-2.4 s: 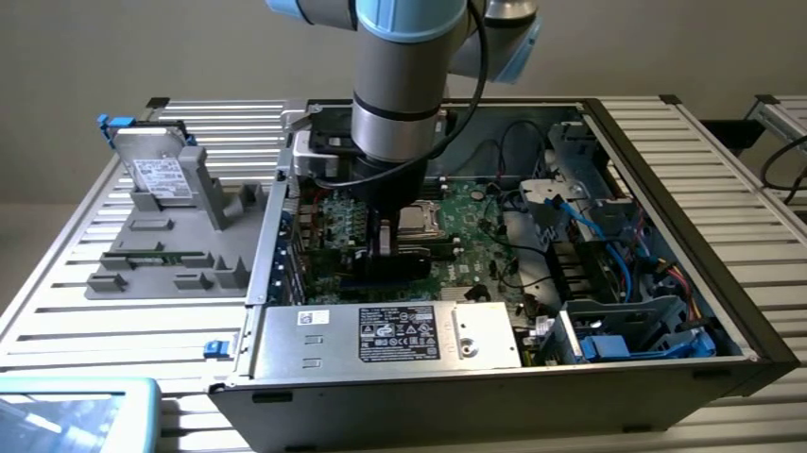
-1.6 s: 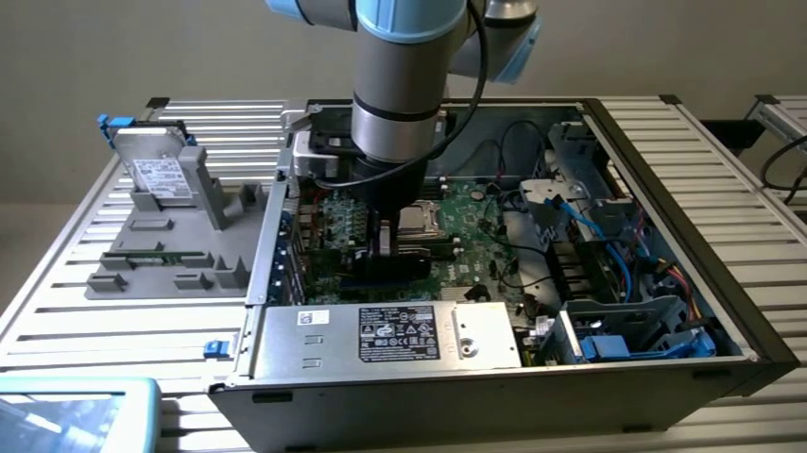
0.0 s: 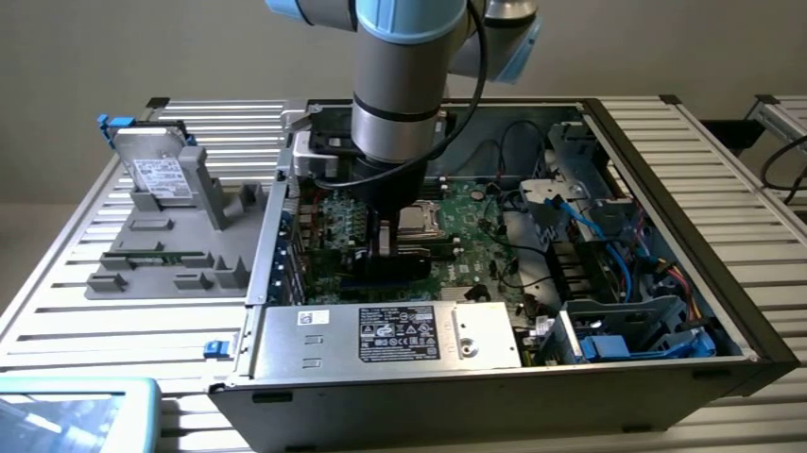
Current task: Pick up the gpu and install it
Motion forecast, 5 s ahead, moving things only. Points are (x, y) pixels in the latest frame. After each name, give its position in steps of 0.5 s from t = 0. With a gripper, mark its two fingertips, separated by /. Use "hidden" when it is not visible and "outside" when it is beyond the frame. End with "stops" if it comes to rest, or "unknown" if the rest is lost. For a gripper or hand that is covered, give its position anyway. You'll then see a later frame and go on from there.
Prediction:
gripper: (373, 260)/(373, 272) (372, 261)/(372, 272) (372, 261)/(372, 272) (372, 261)/(372, 272) (372, 261)/(372, 272) (372, 257)/(373, 275) (375, 252)/(376, 273) (377, 246)/(377, 266) (374, 234)/(375, 254) (373, 223)/(374, 244) (373, 223)/(373, 244)

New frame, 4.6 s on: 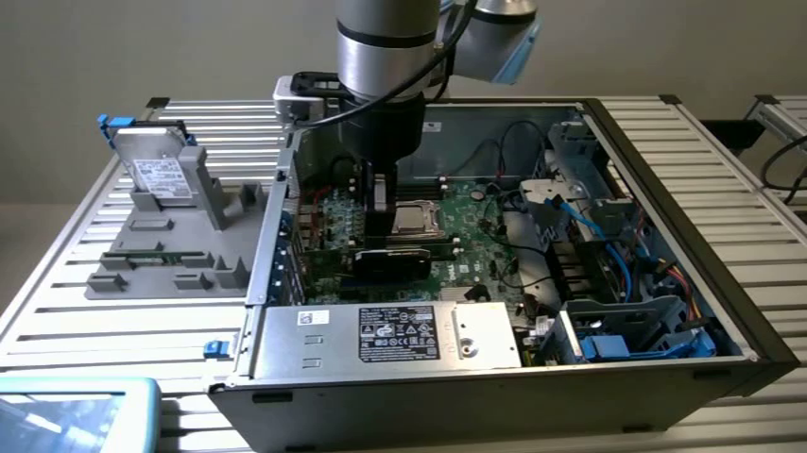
gripper: (373, 223)/(374, 244) (373, 223)/(373, 244) (373, 223)/(373, 244) (373, 225)/(373, 242) (373, 232)/(373, 235) (372, 234)/(372, 235) (364, 237)/(364, 238) (360, 239)/(360, 240) (357, 240)/(357, 241) (357, 243)/(357, 244) (358, 247)/(358, 248)

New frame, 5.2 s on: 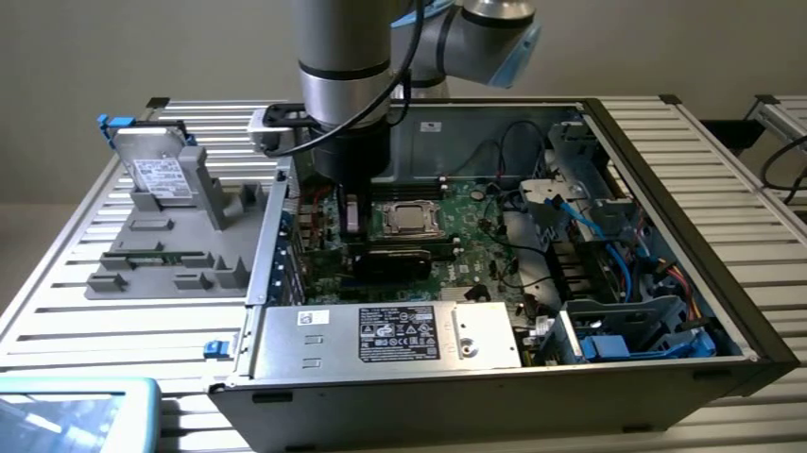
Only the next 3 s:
gripper: (358, 249)/(358, 250) (358, 250)/(358, 251) (366, 240)/(366, 241) (385, 240)/(385, 241) (386, 244)/(387, 245) stops

